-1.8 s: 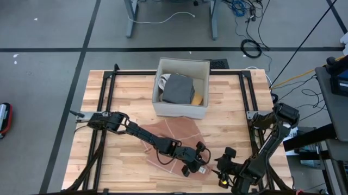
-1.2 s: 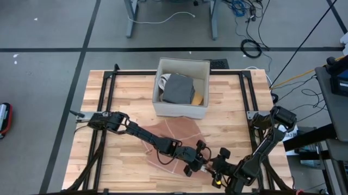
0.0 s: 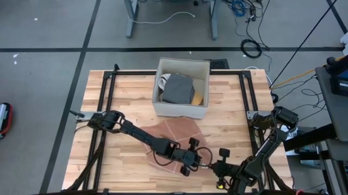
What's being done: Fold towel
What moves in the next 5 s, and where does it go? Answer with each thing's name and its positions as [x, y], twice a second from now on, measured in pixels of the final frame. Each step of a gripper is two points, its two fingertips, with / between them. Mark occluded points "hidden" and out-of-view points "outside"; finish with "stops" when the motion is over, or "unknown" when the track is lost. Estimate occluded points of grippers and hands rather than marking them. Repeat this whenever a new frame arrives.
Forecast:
pink checked towel: [175, 147] [174, 146] [174, 147] [175, 146] [175, 146] [175, 146] [176, 146] [178, 148] [184, 152] [189, 157] [191, 158]
robot's left gripper: [202, 154]/[202, 155] [191, 151]/[191, 151] [201, 154]/[200, 154] [205, 156]/[204, 156] [205, 158]/[205, 158] [206, 161]/[205, 161] [203, 156]/[203, 157] [203, 153]/[202, 156] [189, 141]/[187, 147] [173, 145]/[172, 151] [169, 145]/[168, 149]
robot's right gripper: [212, 169]/[212, 169] [222, 177]/[222, 177] [216, 170]/[216, 164] [209, 167]/[211, 158] [204, 163]/[206, 157] [204, 158]/[205, 157] [205, 156]/[205, 156] [207, 159]/[207, 159] [215, 168]/[215, 168] [221, 173]/[221, 173] [225, 173]/[225, 173]

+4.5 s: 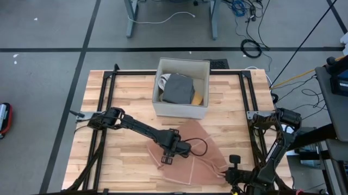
pink checked towel: [189, 157] [191, 158] [192, 159] [192, 159] [192, 159] [192, 159] [192, 159] [192, 157] [193, 154] [201, 144] [210, 139]
robot's left gripper: [173, 145]/[172, 151] [169, 145]/[168, 149] [177, 157]/[175, 161] [173, 158]/[172, 162] [176, 156]/[175, 160] [175, 160]/[174, 164] [174, 160]/[173, 164] [175, 165]/[175, 165] [179, 158]/[179, 158] [167, 130]/[167, 130] [159, 114]/[159, 114]
robot's right gripper: [221, 173]/[221, 173] [225, 173]/[225, 173] [226, 173]/[226, 173] [227, 174]/[227, 174] [227, 174]/[227, 174] [227, 174]/[227, 174] [226, 174]/[226, 174] [224, 173]/[224, 173] [222, 167]/[222, 167] [233, 150]/[233, 150] [248, 136]/[248, 136]

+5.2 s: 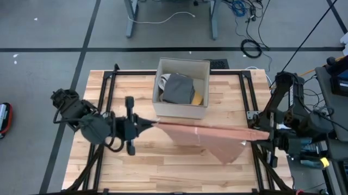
pink checked towel: [213, 140] [207, 161] [204, 157] [202, 153] [199, 149] [199, 149] [199, 149] [198, 149] [197, 150] [196, 150] [184, 151]
robot's left gripper: [157, 121]/[157, 121] [148, 149]/[148, 149] [161, 134]/[161, 134] [170, 123]/[170, 123] [176, 118]/[176, 120] [173, 144]/[173, 146] [175, 167]/[173, 169] [158, 150]/[157, 152] [176, 160]/[175, 162] [167, 162]/[166, 164] [143, 139]/[142, 141]
robot's right gripper: [248, 138]/[248, 138] [256, 170]/[256, 170] [232, 148]/[232, 148] [220, 131]/[220, 130] [222, 123]/[224, 116] [216, 154]/[216, 147] [212, 175]/[210, 168] [213, 179]/[211, 172] [213, 178]/[211, 171] [214, 178]/[212, 171] [215, 174]/[213, 167]

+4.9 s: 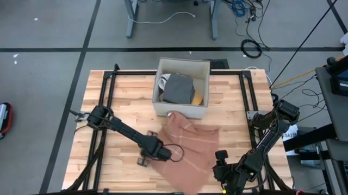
pink checked towel: [185, 151] [179, 150] [179, 150] [176, 148] [172, 146] [170, 145] [168, 145] [167, 146] [168, 145] [171, 145] [173, 146]
robot's left gripper: [148, 150]/[148, 152] [145, 122]/[145, 124] [163, 147]/[162, 149] [153, 138]/[153, 140] [154, 132]/[154, 134] [157, 133]/[156, 135] [157, 133]/[156, 135] [153, 135]/[152, 137] [153, 131]/[152, 133] stops
robot's right gripper: [215, 176]/[213, 169] [216, 154]/[217, 148] [211, 144]/[212, 138] [205, 141]/[207, 135] [190, 161]/[189, 154] [185, 165]/[181, 159] [191, 156]/[187, 151] [193, 148]/[191, 142] [200, 166]/[198, 161] [208, 175]/[206, 169] [211, 178]/[209, 171]

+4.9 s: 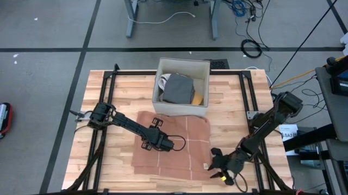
robot's left gripper: [153, 129]/[152, 131] [154, 129]/[153, 131] [155, 130]/[154, 132] [157, 129]/[156, 131] [157, 129]/[156, 131] [157, 129]/[156, 131] [157, 129]/[156, 131] [160, 134]/[160, 136] [151, 155]/[151, 158] [141, 159]/[140, 165] [141, 161]/[141, 167]
robot's right gripper: [210, 178]/[208, 171] [215, 176]/[212, 170] [214, 175]/[211, 169] [215, 175]/[211, 170] [217, 172]/[214, 167] [216, 169]/[216, 169] stops

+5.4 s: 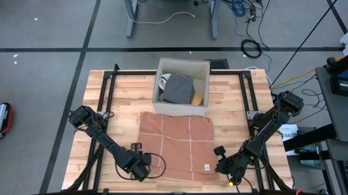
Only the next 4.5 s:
pink checked towel: [175, 147] [175, 147] [175, 147] [175, 147] [177, 151] [181, 159] [182, 164] [183, 167] [185, 169] [185, 170]
robot's left gripper: [141, 158]/[141, 164] [140, 158]/[140, 164] [142, 157]/[142, 161] [140, 159]/[140, 159] [143, 169]/[143, 169] [144, 177]/[144, 177] [147, 182]/[147, 182] [147, 191]/[147, 191] [149, 189]/[149, 189] [146, 190]/[146, 192]
robot's right gripper: [216, 171]/[216, 171] [216, 171]/[216, 171] [216, 171]/[216, 170] [216, 170]/[216, 170] [221, 176]/[221, 176] [225, 182]/[225, 182] [228, 186]/[228, 186] [232, 194]/[231, 194] [229, 189]/[228, 189] outside/[232, 191]

